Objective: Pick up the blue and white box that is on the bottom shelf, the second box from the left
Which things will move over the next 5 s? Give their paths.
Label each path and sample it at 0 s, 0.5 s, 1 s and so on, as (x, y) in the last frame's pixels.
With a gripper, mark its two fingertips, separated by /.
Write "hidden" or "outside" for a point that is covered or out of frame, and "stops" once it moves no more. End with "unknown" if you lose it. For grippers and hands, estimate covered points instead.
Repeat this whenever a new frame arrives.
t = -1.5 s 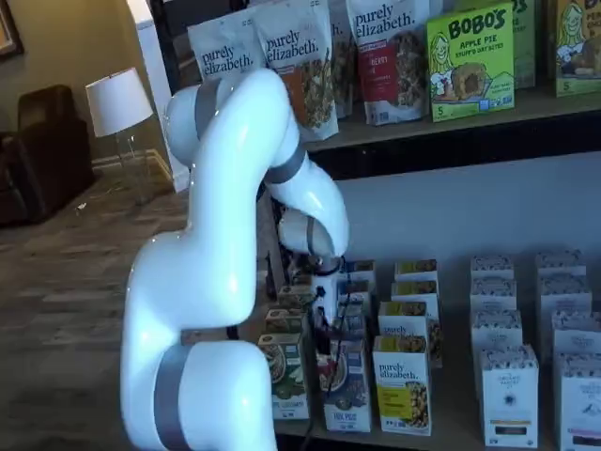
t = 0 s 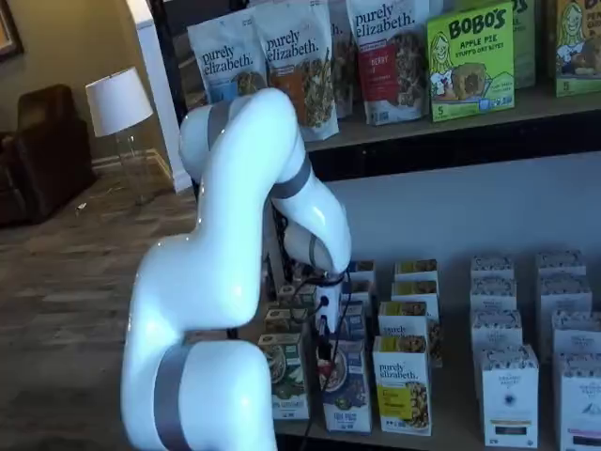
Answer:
gripper: (324, 356)/(331, 329) (330, 351)/(337, 325) (335, 353)/(341, 328) (336, 356)/(342, 331) (335, 361)/(341, 337) (336, 371)/(342, 347) (336, 378)/(342, 353) (338, 376)/(343, 355) stops

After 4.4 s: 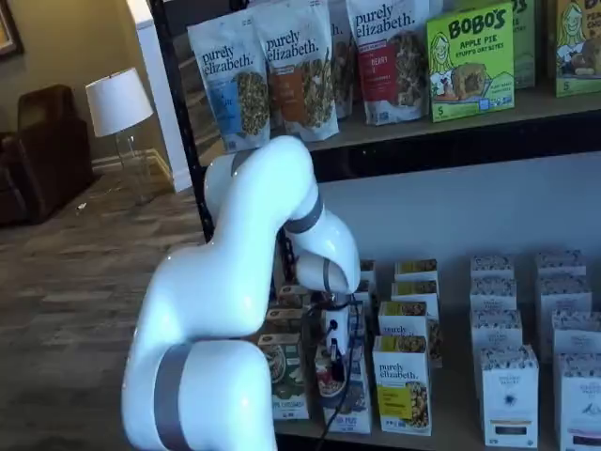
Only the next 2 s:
blue and white oatmeal box: (344, 387) (344, 387) (340, 385) (332, 384) (323, 381)
gripper: (338, 375)/(342, 358) (338, 373)/(341, 359) (335, 369)/(338, 355) (323, 372)/(327, 357) (316, 367)/(320, 351)

